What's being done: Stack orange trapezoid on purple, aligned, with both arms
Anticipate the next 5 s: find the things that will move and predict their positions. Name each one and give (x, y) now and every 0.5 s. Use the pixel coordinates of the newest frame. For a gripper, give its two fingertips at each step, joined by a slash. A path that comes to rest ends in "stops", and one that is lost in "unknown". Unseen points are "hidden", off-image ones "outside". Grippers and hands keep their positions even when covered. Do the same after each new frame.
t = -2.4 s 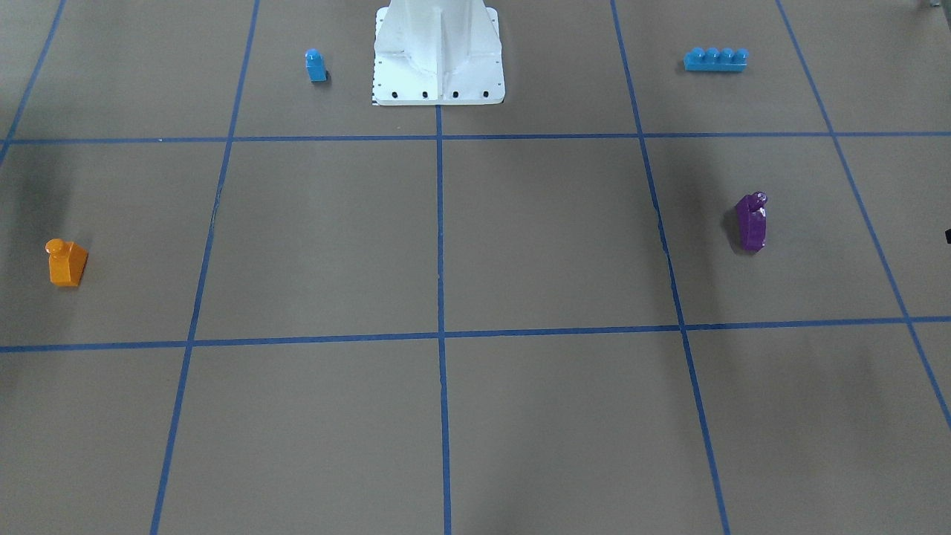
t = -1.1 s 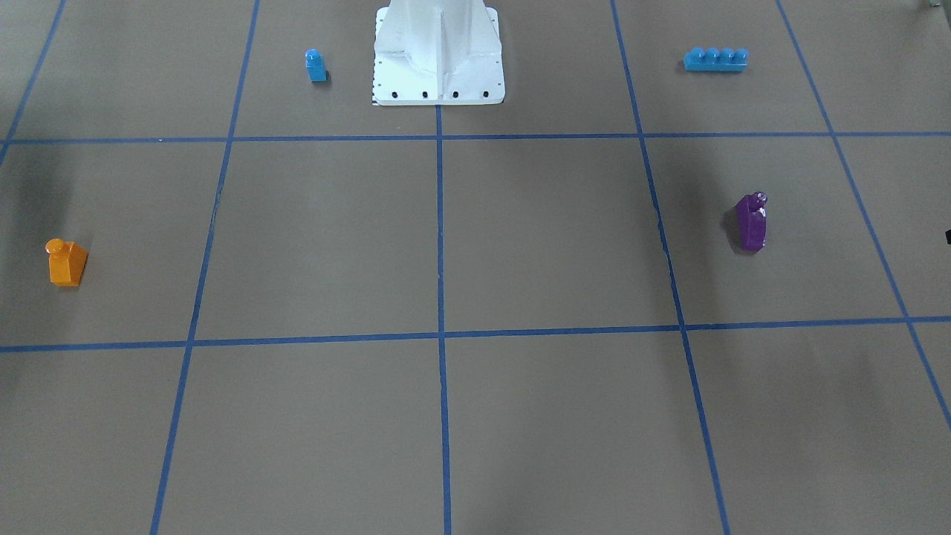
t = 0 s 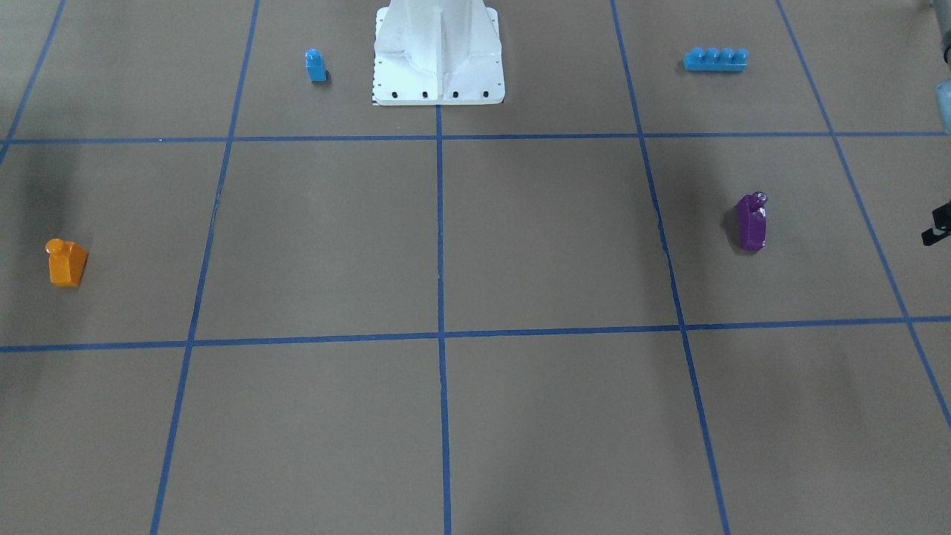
purple block: (752, 223) (752, 223) (752, 223) (752, 223) (752, 223) (737, 223) (700, 224) (663, 226) (592, 228) (507, 232) (443, 236)
robot's left gripper: outside/(929, 242) (910, 255)/(858, 243) (837, 243)/(787, 236) (789, 232)/(742, 227) (776, 231)/(728, 225) (777, 226)/(735, 220) (751, 219)/(734, 217) (692, 222)/(674, 219) (568, 218)/(550, 215) (473, 231)/(453, 230) (452, 231)/(433, 231)
robot's right gripper: outside outside outside outside outside outside outside (3, 265)/outside (6, 266)/outside stops

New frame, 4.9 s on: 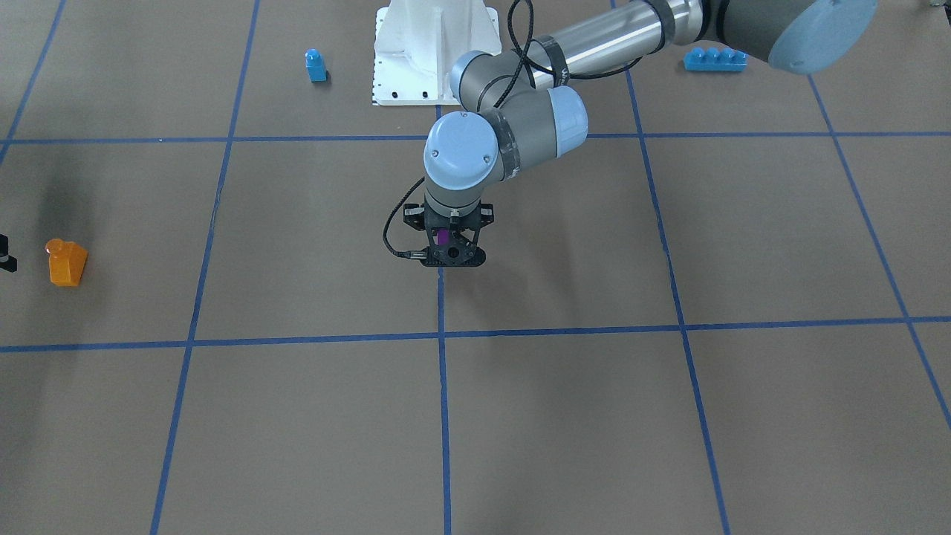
orange trapezoid block: (65, 263) (65, 263) (65, 263) (65, 263) (65, 263) (65, 263) (100, 260) (206, 249) (312, 239) (389, 221) (426, 210)
robot's left gripper: (454, 231)/(435, 231) (449, 231)/(431, 230) (451, 231)/(425, 230) (463, 235)/(413, 233) (464, 237)/(412, 235) (464, 237)/(413, 236) (466, 240)/(414, 238) (492, 252)/(437, 250) (604, 258)/(550, 252) (678, 256)/(623, 251) (684, 254)/(630, 249)
robot's right gripper: (11, 265)/outside (12, 265)/outside (26, 263)/outside (64, 262)/(8, 268) (85, 258)/(30, 262) (90, 257)/(37, 261) (83, 259)/(60, 261) (145, 259)/(124, 260) (320, 239)/(300, 241) (419, 219)/(400, 221) (438, 209)/(418, 211)

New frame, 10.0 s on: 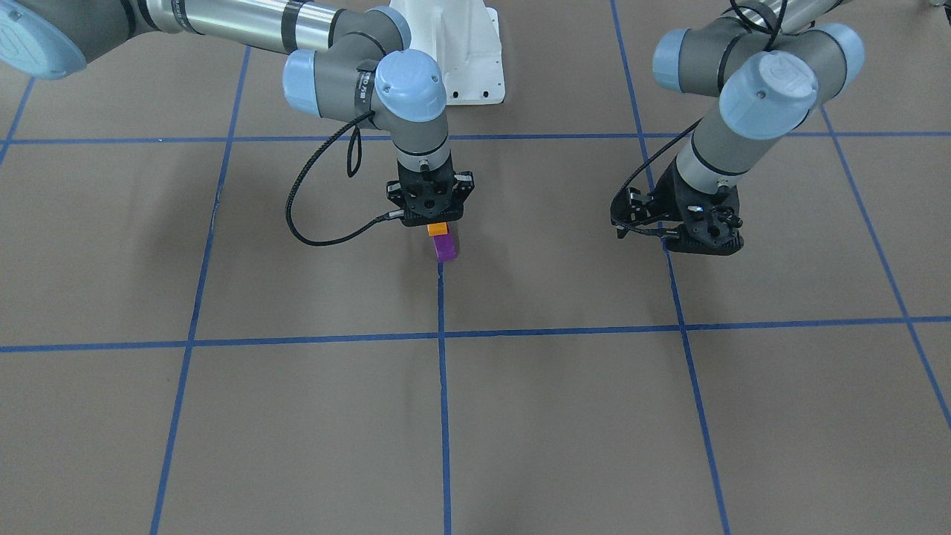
robot's left gripper: (676, 239)/(621, 234) (674, 238)/(620, 232) (691, 236)/(635, 231) (790, 241)/(732, 231) (946, 257)/(883, 240) outside outside outside outside outside outside
robot's right gripper: (446, 217)/(427, 219) (452, 216)/(422, 220) (433, 204)/(376, 208) (264, 234)/(201, 240) (47, 232)/outside outside outside outside outside outside outside

